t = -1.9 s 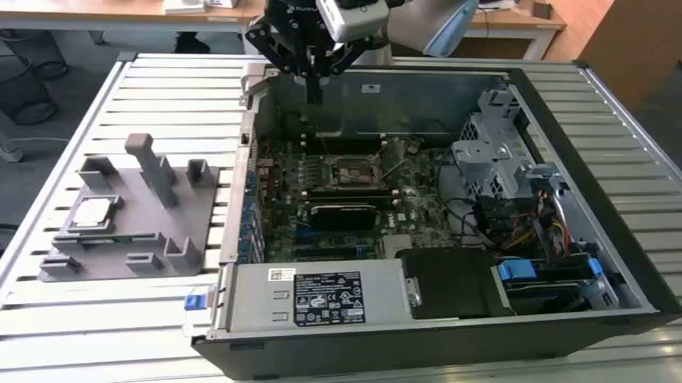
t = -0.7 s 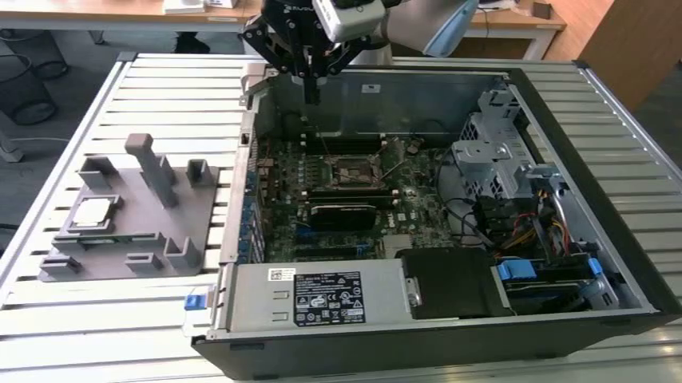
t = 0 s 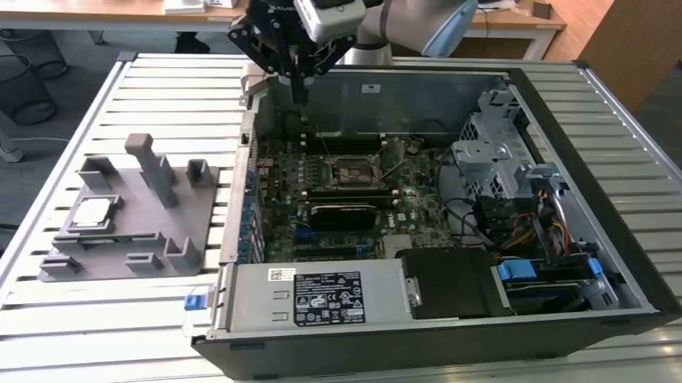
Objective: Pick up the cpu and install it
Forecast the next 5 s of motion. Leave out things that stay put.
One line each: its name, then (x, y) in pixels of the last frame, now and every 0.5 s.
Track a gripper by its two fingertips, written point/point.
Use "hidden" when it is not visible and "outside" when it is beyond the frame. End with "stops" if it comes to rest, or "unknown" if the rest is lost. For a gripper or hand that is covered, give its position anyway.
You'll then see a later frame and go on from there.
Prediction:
gripper: (299, 118)/(299, 118) (293, 118)/(292, 118) (287, 118)/(286, 118) (279, 118)/(279, 118) (273, 119)/(273, 119) (267, 119)/(267, 119) (262, 119)/(261, 119) (257, 119)/(257, 119) (254, 119)/(254, 119) (252, 119)/(251, 119) (248, 119)/(247, 119)

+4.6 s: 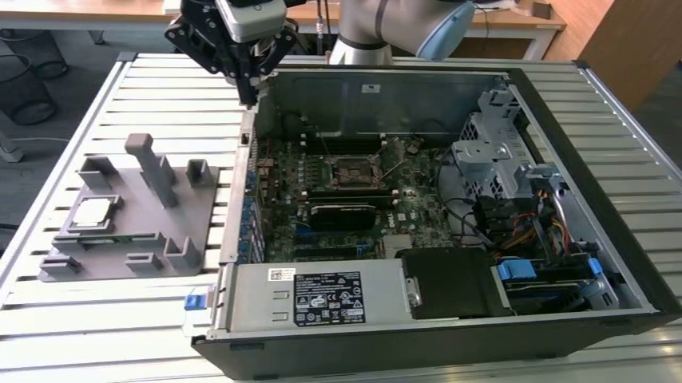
gripper: (251, 119)/(251, 119) (247, 120)/(246, 119) (243, 120)/(243, 120) (239, 120)/(239, 120) (230, 120)/(229, 120) (220, 120)/(220, 120) (212, 121)/(212, 121) (206, 121)/(205, 121) (200, 121)/(199, 121) (194, 121)/(193, 121) (188, 122)/(187, 122)

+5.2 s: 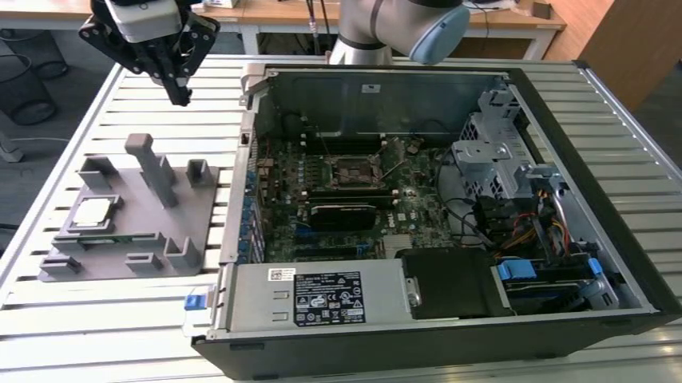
gripper: (185, 122)/(185, 122) (180, 122)/(179, 122) (173, 122)/(172, 122) (165, 122)/(165, 122) (158, 123)/(158, 123) (152, 123)/(151, 123) (145, 123)/(145, 123) (139, 123)/(138, 123) (132, 124)/(132, 124) (126, 124)/(125, 124) (119, 124)/(119, 124)

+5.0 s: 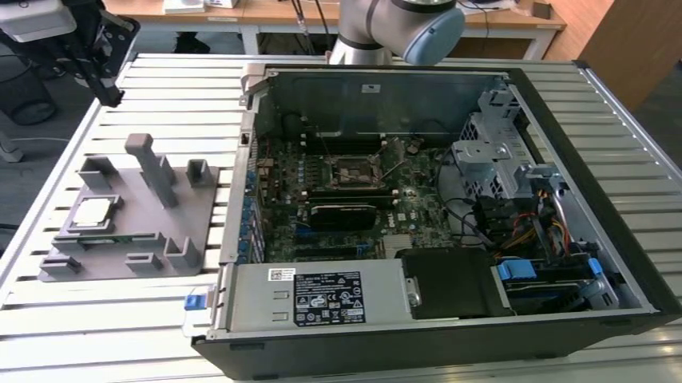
gripper: (119, 124)/(119, 124) (113, 125)/(112, 124) (107, 125)/(106, 125) (101, 125)/(100, 125) (96, 125)/(95, 125) (90, 126)/(90, 126) (85, 126)/(85, 126) (81, 126)/(81, 126) (79, 127)/(78, 127) (75, 127)/(74, 127) (72, 127)/(71, 127)

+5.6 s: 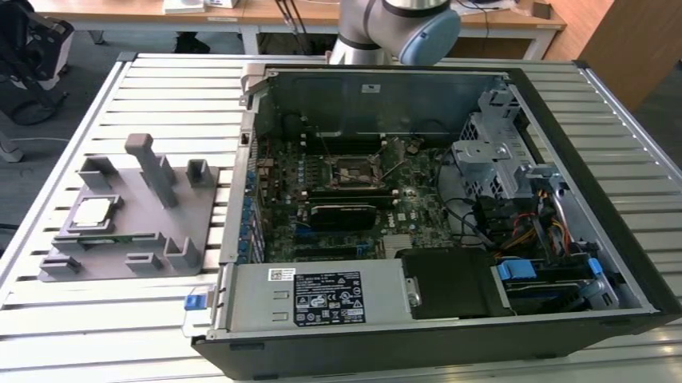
gripper: (65, 128)/(65, 128) (57, 128)/(57, 128) (50, 129)/(49, 129) (43, 129)/(43, 129) (38, 130)/(37, 130) (33, 130)/(33, 130) (27, 131)/(26, 131) (26, 132)/(25, 132) (29, 137)/(29, 137) (33, 141)/(32, 141) (33, 147)/(33, 147)

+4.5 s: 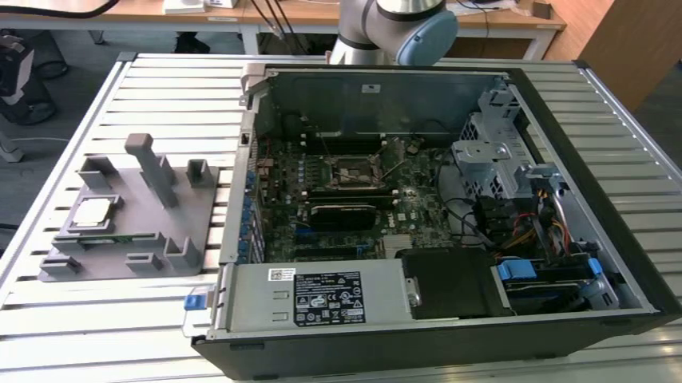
gripper: (33, 141)/(32, 141) (33, 147)/(33, 147) (35, 150)/(34, 150) (46, 155)/(26, 154) (55, 158)/(21, 158) (64, 161)/(18, 162) (68, 166)/(23, 167) (71, 169)/(26, 170) (73, 172)/(28, 173) (76, 176)/(31, 178) (78, 181)/(34, 184)

